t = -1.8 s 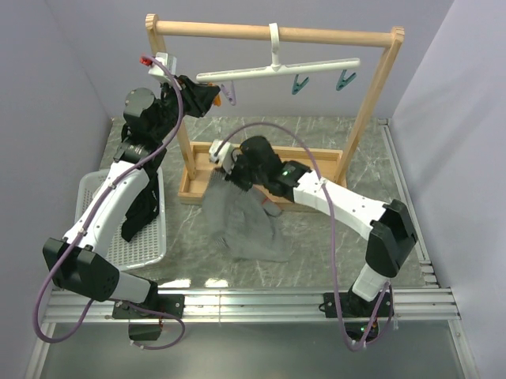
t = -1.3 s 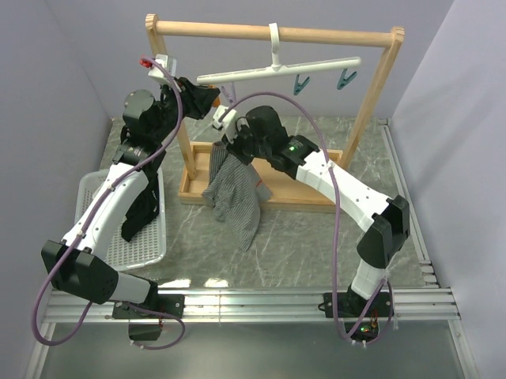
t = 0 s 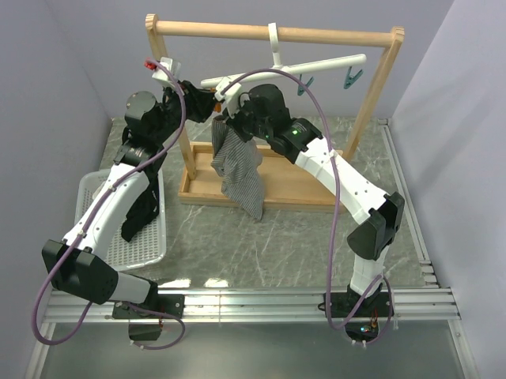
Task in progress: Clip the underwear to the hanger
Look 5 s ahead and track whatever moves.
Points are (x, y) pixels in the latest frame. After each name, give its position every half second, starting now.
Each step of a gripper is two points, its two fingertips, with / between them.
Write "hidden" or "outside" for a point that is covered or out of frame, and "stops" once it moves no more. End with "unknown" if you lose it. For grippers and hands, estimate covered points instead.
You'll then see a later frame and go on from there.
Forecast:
grey striped underwear: (239, 165) (238, 162) (238, 162) (238, 160) (240, 159) (241, 159) (241, 158) (241, 157) (240, 157) (236, 157) (231, 157)
orange clip: (217, 101) (217, 103) (217, 103) (217, 102) (217, 101) (217, 100) (217, 100) (216, 99) (213, 94) (215, 93) (227, 91)
robot's left gripper: (215, 92)/(220, 93) (215, 93)/(220, 95) (215, 93)/(220, 95) (215, 93)/(220, 95) (215, 93)/(220, 95) (215, 93)/(220, 95) (214, 93)/(220, 95) (214, 92)/(220, 94) (211, 93)/(222, 96) (202, 94)/(219, 99) (197, 109)/(213, 112)
robot's right gripper: (231, 123)/(231, 123) (232, 119)/(232, 119) (231, 119)/(231, 119) (232, 117)/(232, 117) (231, 113)/(231, 113) (230, 111)/(230, 111) (231, 111)/(231, 111) (230, 108)/(230, 108) (230, 106)/(230, 106) (228, 108)/(228, 108) (226, 130)/(236, 119)

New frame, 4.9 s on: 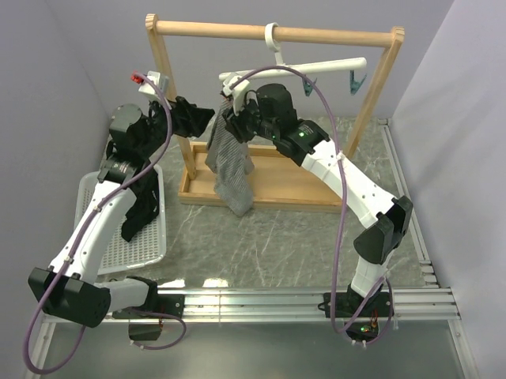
grey striped underwear: (231, 158) (231, 153) (231, 148) (231, 148) (230, 148) (229, 148) (231, 153) (233, 155) (234, 156) (238, 152) (247, 147)
robot's left gripper: (196, 106)/(213, 110) (205, 115)/(216, 119) (232, 145)/(243, 155) (260, 162)/(270, 184) (247, 160)/(252, 181) (241, 171)/(241, 171) (244, 170)/(244, 170) (250, 176)/(250, 176) (252, 175)/(252, 175) (232, 181)/(234, 185) (224, 178)/(228, 182)
robot's right gripper: (226, 127)/(233, 119) (242, 139)/(254, 126) (262, 180)/(270, 173) (289, 170)/(301, 170) (297, 166)/(309, 169) (292, 164)/(304, 166) (277, 155)/(287, 159) (257, 183)/(264, 190) (253, 178)/(254, 183) (262, 164)/(262, 164) (268, 162)/(268, 162)

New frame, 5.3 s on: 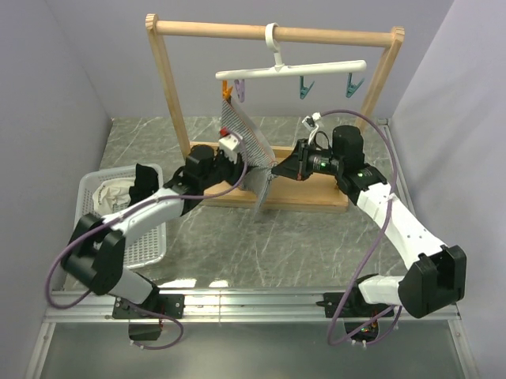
grey striped underwear: (248, 153) (248, 153) (248, 152) (253, 148) (246, 148) (233, 146) (229, 145) stops
robot's left gripper: (250, 167)/(250, 167) (263, 150)/(266, 152) (241, 156)/(242, 157) (265, 158)/(267, 158) (255, 150)/(262, 152) (224, 167)/(233, 170) (205, 161)/(215, 163) (199, 156)/(210, 159) (201, 153)/(212, 160) (213, 104)/(222, 112) (213, 93)/(223, 98)
robot's right gripper: (272, 170)/(272, 170) (259, 186)/(259, 186) (274, 172)/(274, 172) (262, 187)/(262, 187) (257, 194)/(257, 194) (254, 185)/(254, 185) (239, 190)/(240, 188) (235, 202)/(240, 191) (251, 181)/(261, 168) (256, 142)/(270, 133) (242, 110)/(257, 105)

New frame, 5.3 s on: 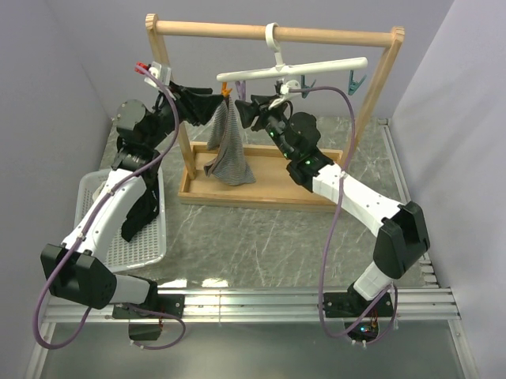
robot's left gripper: (211, 90)/(222, 95) (212, 83)/(225, 87) (223, 90)/(237, 93) (229, 83)/(244, 84) (233, 88)/(247, 88) (238, 87)/(249, 86) (239, 87)/(252, 85) (226, 94)/(243, 93) (235, 101)/(251, 97) (241, 91)/(253, 87) (246, 89)/(251, 87)
robot's right gripper: (236, 100)/(251, 96) (237, 96)/(242, 94) (240, 96)/(243, 95) (241, 98)/(244, 96) (242, 100)/(246, 98) (244, 99)/(247, 98) (245, 99)/(248, 97) stops

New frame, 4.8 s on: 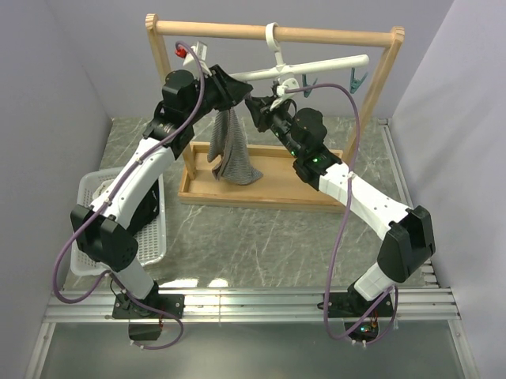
robot's right gripper: (246, 101)/(249, 99) (251, 122)/(259, 117) (248, 118)/(258, 112) (247, 99)/(249, 98) (247, 99)/(250, 97) (247, 99)/(250, 98) (247, 99)/(250, 98) (247, 100)/(250, 98) (247, 101)/(250, 99) (245, 109)/(256, 102) (240, 173)/(249, 163)

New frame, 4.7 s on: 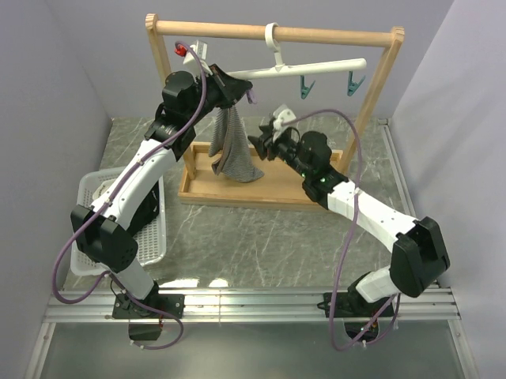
grey striped underwear: (233, 146) (232, 146) (232, 146) (232, 146) (232, 146) (232, 146) (233, 146) (234, 146) (240, 144) (241, 145) (245, 143)
robot's right gripper: (248, 137)/(258, 127) (237, 180)/(247, 171) (224, 183)/(232, 179) (226, 187)/(222, 166) (231, 180)/(217, 167) (228, 175)/(213, 163) (225, 173)/(211, 163) (221, 165)/(221, 165) (233, 157)/(233, 157) (241, 141)/(241, 141) (249, 126)/(249, 126)

